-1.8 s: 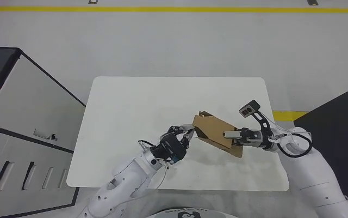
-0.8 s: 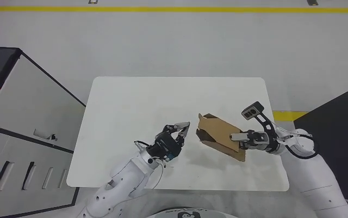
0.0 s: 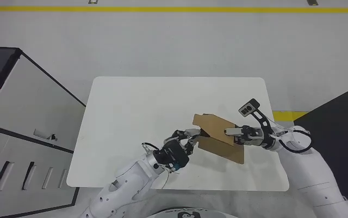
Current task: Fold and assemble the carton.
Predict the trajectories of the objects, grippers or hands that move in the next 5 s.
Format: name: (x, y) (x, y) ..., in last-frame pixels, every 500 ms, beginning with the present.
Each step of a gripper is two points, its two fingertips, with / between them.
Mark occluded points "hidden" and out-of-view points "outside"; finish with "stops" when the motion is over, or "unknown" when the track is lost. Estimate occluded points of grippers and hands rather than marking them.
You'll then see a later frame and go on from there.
robot's left gripper: (201, 129)/(201, 129) (197, 127)/(198, 127) (202, 130)/(203, 131) (208, 134)/(208, 134) (198, 126)/(198, 126) (193, 123)/(193, 124) (206, 135)/(207, 136) (211, 141)/(211, 141) (200, 130)/(201, 130) (203, 133)/(203, 134) (210, 137)/(210, 138)
robot's right gripper: (223, 133)/(223, 134) (224, 132)/(224, 132) (223, 132)/(223, 132) (222, 133)/(221, 133) (227, 132)/(226, 132) (229, 133)/(228, 133) (226, 133)/(225, 134) (223, 136)/(223, 136) (229, 134)/(228, 134) (231, 128)/(231, 128) (231, 134)/(231, 134)

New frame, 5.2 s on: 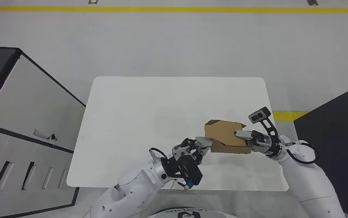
brown cardboard carton: (227, 137) (225, 141) (225, 137) (225, 135) (225, 136) (224, 138) (219, 141) (219, 139) (222, 134) (222, 129) (221, 130)
robot's left gripper: (212, 139)/(212, 139) (208, 135)/(208, 136) (206, 134)/(206, 134) (215, 143)/(215, 143) (216, 142)/(216, 143) (196, 129)/(197, 129) (206, 132)/(206, 132) (215, 134)/(215, 134) (199, 122)/(199, 122) (210, 135)/(210, 135) (211, 135)/(212, 136)
robot's right gripper: (232, 135)/(232, 135) (230, 138)/(230, 139) (231, 132)/(230, 132) (230, 133)/(229, 133) (230, 135)/(230, 135) (229, 136)/(228, 136) (220, 139)/(220, 140) (218, 138)/(218, 139) (226, 129)/(226, 129) (227, 123)/(227, 124) (225, 127)/(224, 127)

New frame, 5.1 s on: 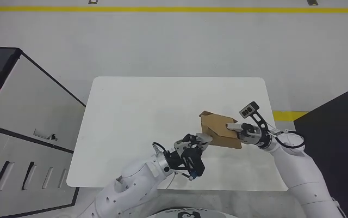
brown cardboard carton: (221, 130) (220, 132) (221, 132) (221, 133) (221, 134) (221, 135) (222, 135) (226, 133) (226, 133) (225, 136) (224, 138)
robot's left gripper: (212, 136)/(212, 136) (213, 137)/(214, 137) (212, 134)/(212, 135) (213, 134)/(213, 134) (211, 133)/(212, 133) (216, 137)/(216, 137) (217, 138)/(217, 139) (202, 124)/(203, 124) (196, 118)/(196, 118) (200, 121)/(200, 121) (210, 129)/(210, 129)
robot's right gripper: (224, 128)/(224, 128) (223, 129)/(223, 129) (224, 129)/(224, 130) (224, 130)/(224, 130) (225, 129)/(224, 130) (224, 131)/(224, 131) (223, 132)/(223, 133) (232, 127)/(232, 128) (230, 126)/(230, 126) (226, 133)/(226, 133) (225, 131)/(224, 132)

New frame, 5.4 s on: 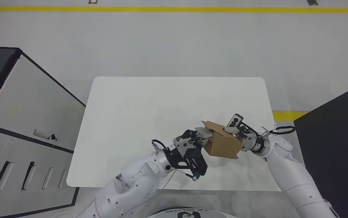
robot's left gripper: (211, 130)/(211, 130) (211, 130)/(212, 130) (211, 130)/(211, 130) (214, 134)/(214, 134) (217, 136)/(217, 137) (217, 137)/(217, 137) (217, 138)/(217, 138) (216, 136)/(216, 136) (219, 139)/(219, 139) (218, 138)/(218, 138) (211, 130)/(211, 131)

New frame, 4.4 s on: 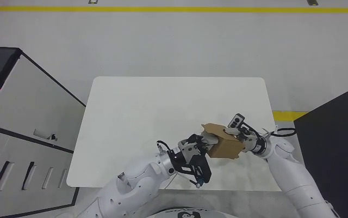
robot's left gripper: (217, 136)/(217, 136) (214, 132)/(214, 132) (197, 118)/(197, 118) (209, 129)/(209, 129) (212, 132)/(212, 133) (215, 137)/(215, 137) (215, 139)/(215, 140) (213, 136)/(213, 137) (215, 140)/(215, 140) (218, 143)/(218, 144) (221, 145)/(221, 145)

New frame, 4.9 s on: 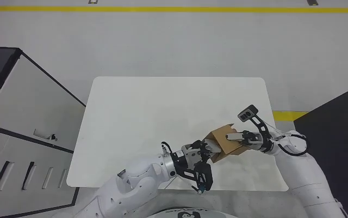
brown cardboard carton: (224, 143) (227, 140) (231, 135) (231, 134) (231, 131) (226, 131) (222, 130) (224, 122) (226, 115) (218, 113) (213, 111)
robot's left gripper: (220, 145)/(220, 145) (218, 141)/(218, 141) (211, 131)/(211, 131) (203, 123)/(203, 123) (194, 121)/(194, 122) (183, 120)/(183, 120) (176, 119)/(177, 119) (180, 116)/(183, 121) (165, 101)/(183, 132) (161, 103)/(178, 134) (138, 103)/(159, 134)
robot's right gripper: (224, 139)/(224, 139) (226, 138)/(225, 138) (236, 130)/(235, 130) (236, 128)/(236, 129) (237, 125)/(237, 125) (235, 125)/(234, 125) (223, 126)/(222, 126) (220, 124)/(220, 124) (215, 122)/(215, 122) (209, 122)/(209, 122) (199, 125)/(199, 125)

